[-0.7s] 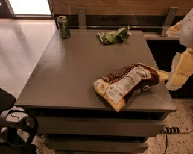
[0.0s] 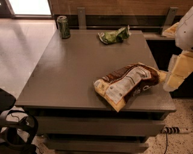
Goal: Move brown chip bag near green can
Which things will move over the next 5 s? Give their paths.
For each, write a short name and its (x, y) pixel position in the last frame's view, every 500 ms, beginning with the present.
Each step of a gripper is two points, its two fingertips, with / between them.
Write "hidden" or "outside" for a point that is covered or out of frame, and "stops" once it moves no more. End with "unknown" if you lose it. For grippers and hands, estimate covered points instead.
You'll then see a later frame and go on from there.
brown chip bag: (129, 84) (129, 84) (129, 84) (129, 84) (127, 85) (127, 85) (127, 85) (127, 83) (127, 71) (125, 52) (115, 36)
robot gripper: (168, 89)/(163, 34) (157, 93)/(150, 42) (146, 96)/(138, 49) (137, 99)/(128, 58) (132, 102)/(124, 67) (128, 102)/(122, 77) (128, 100)/(123, 82) (128, 97)/(124, 81) (130, 83)/(125, 67) (131, 63)/(125, 48) (123, 46)/(117, 32)

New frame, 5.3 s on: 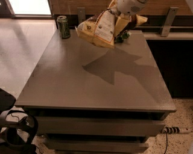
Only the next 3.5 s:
brown chip bag: (107, 27) (105, 26) (102, 25) (98, 23) (91, 20) (85, 22) (83, 22) (83, 22)
robot gripper: (115, 36)/(110, 23) (112, 34)/(107, 22) (109, 32)/(104, 21) (104, 30)/(99, 19) (96, 28)/(92, 17) (90, 29)/(86, 18) (88, 29)/(84, 19) (87, 29)/(83, 19)

